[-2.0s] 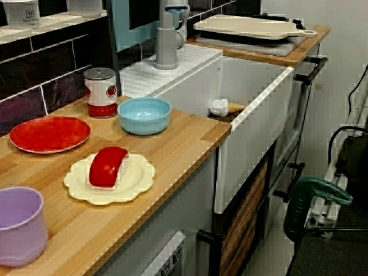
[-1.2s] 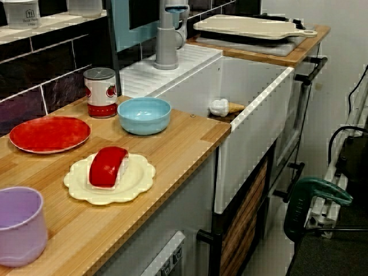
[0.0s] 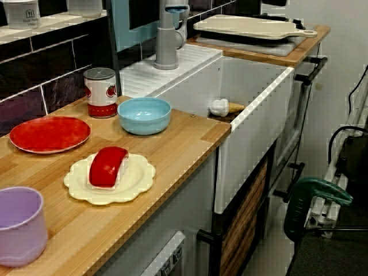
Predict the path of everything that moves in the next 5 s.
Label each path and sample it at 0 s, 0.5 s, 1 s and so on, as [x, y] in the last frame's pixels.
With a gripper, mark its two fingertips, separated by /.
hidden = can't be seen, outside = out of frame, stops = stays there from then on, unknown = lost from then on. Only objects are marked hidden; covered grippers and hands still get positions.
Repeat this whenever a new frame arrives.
black robot gripper: outside outside [141, 49]/[167, 45] [155, 53]/[182, 49] [169, 57]/[197, 53] [165, 71]/[192, 65] [162, 86]/[184, 79] [158, 88]/[181, 81] [155, 89]/[178, 82] [152, 90]/[175, 84] [150, 98]/[173, 92]

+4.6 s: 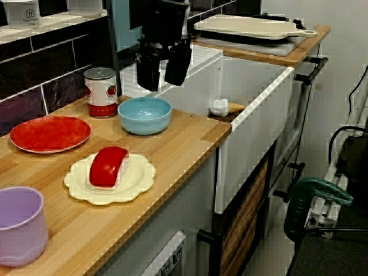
light blue bowl: [144, 116] [144, 116] [144, 116] [142, 117] [138, 119] [128, 120] [98, 115] [69, 113] [47, 123] [25, 134] [22, 149]
black robot gripper: [151, 90]/[175, 85] [150, 100]/[172, 94] [148, 110]/[170, 103] [148, 116]/[166, 109] [149, 118]/[161, 113] [144, 119]/[152, 115] [117, 114]/[125, 110] [90, 112]/[100, 108] [70, 122]/[80, 119] [49, 132]/[60, 129] [46, 148]/[57, 144]

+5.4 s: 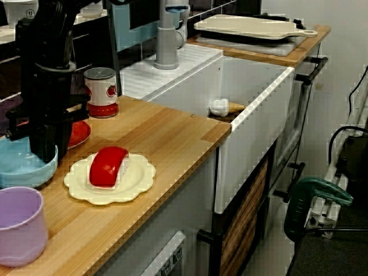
black robot gripper: [47, 161]/[59, 158] [40, 160]/[60, 152] [32, 158]/[62, 146] [28, 154]/[66, 139] [41, 142]/[81, 127] [55, 134]/[97, 125] [70, 130]/[114, 129] [79, 131]/[125, 134] [85, 137]/[131, 141] [91, 142]/[138, 148] [91, 146]/[139, 153]

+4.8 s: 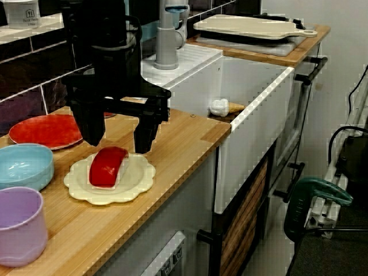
red and white toy sushi: [108, 168] [108, 168] [108, 168] [108, 168] [108, 168] [108, 168] [109, 167] [111, 144] [113, 121] [105, 110] [91, 108]
black robot gripper: [94, 145]/[142, 152] [87, 148]/[134, 155] [79, 152]/[127, 158] [79, 156]/[126, 162] [82, 162]/[130, 167] [87, 166]/[130, 171] [91, 171]/[128, 173] [93, 149]/[129, 149] [96, 126]/[130, 124] [88, 116]/[121, 113] [74, 113]/[106, 111]

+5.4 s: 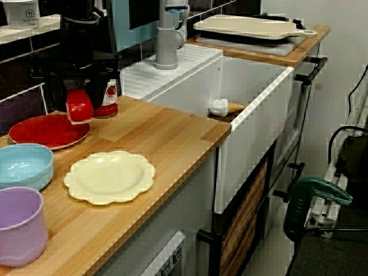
red and white toy sushi: [79, 106] [73, 116] [66, 125] [64, 129] stops
black robot gripper: [63, 112]/[94, 109] [54, 114]/[90, 110] [45, 116]/[86, 111] [45, 119]/[87, 112] [51, 122]/[91, 112] [57, 126]/[95, 112] [63, 130]/[95, 115] [68, 137]/[90, 119] [71, 134]/[90, 116] [74, 129]/[92, 110] [79, 121]/[99, 102]

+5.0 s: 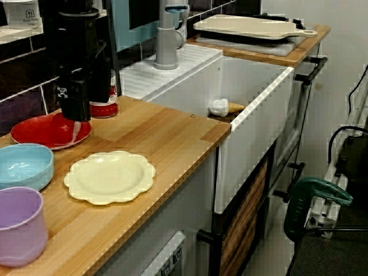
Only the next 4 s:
black robot gripper: [79, 121]/[99, 102] [66, 122]/[95, 107] [53, 124]/[91, 111] [47, 138]/[87, 126] [41, 152]/[83, 140] [32, 160]/[75, 147] [45, 161]/[62, 157] [48, 162]/[63, 159] [52, 164]/[64, 161]

